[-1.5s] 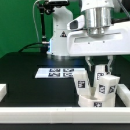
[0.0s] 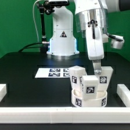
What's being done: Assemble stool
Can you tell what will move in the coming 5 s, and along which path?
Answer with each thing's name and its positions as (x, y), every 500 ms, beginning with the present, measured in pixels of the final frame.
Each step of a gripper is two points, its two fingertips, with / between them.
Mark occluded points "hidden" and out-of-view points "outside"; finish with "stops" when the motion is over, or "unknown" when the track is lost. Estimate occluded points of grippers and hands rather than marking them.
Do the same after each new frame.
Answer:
gripper: (98, 72)/(98, 74) (106, 64)/(112, 67) (103, 64)/(118, 65) (103, 66)/(127, 65) (101, 66)/(125, 64) (103, 68)/(122, 65) (103, 68)/(117, 65) (109, 72)/(113, 68) (107, 74)/(104, 69) (103, 76)/(101, 71) (102, 75)/(102, 72)

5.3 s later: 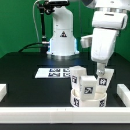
round white stool seat: (89, 99) (88, 98) (88, 98) (91, 98) (97, 99) (103, 99) (105, 99) (106, 98) stops
white tagged stool leg: (104, 82) (103, 82) (103, 82) (104, 82) (106, 82) (108, 82) (110, 81) (112, 81) stops
white tagged stool leg: (78, 80) (78, 79) (78, 79) (80, 79) (85, 80) (90, 81) (92, 80) (93, 79) stops
white tagged stool leg: (88, 89) (88, 88) (88, 88) (92, 88) (100, 89) (108, 89) (109, 89) (108, 88) stops
gripper: (101, 74)/(103, 72) (98, 74)/(105, 73) (96, 74)/(107, 73) (97, 73)/(110, 75) (103, 73)/(114, 75) (109, 73)/(117, 75) (116, 72)/(119, 76) (118, 72)/(118, 76) (118, 66)/(120, 73) (115, 65)/(127, 71) (112, 64)/outside

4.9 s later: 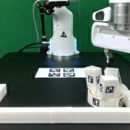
round white stool seat: (106, 98) (106, 98) (106, 98) (106, 98) (106, 98) (106, 98) (106, 98) (104, 98) (103, 98) stops
white tagged stool leg: (94, 79) (94, 79) (94, 79) (94, 79) (94, 79) (94, 79) (93, 79) (93, 79) (92, 80) stops
white tagged stool leg: (108, 88) (108, 88) (108, 88) (108, 88) (108, 88) (108, 88) (107, 88) (106, 88) (105, 88) (104, 89) (105, 88)
gripper: (113, 64)/outside (110, 66)/outside (109, 69)/outside (112, 71)/(128, 67) (114, 71)/(122, 66) (115, 74)/(119, 69) (116, 74)/(119, 70) (115, 73)/(118, 70) (112, 73)/(116, 71) (110, 73)/(119, 72) (109, 71)/(121, 73)

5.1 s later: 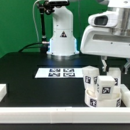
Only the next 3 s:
round white stool seat: (103, 98) (103, 98) (104, 98) (105, 97) (104, 95) (103, 96) (102, 96)
white tagged stool leg: (113, 81) (114, 81) (116, 82) (119, 83) (121, 84) (118, 83) (118, 83)
white tagged stool leg: (91, 80) (92, 80) (94, 79) (101, 77) (106, 75) (103, 76) (102, 76)
white tagged stool leg: (105, 88) (106, 88) (104, 87) (99, 84) (97, 80) (95, 82) (94, 83)
gripper: (109, 71)/(121, 73) (109, 71)/(121, 73) (109, 71)/(119, 74) (114, 71)/(120, 74) (120, 71)/(122, 74) (122, 71)/(121, 74) (125, 59)/(126, 66)

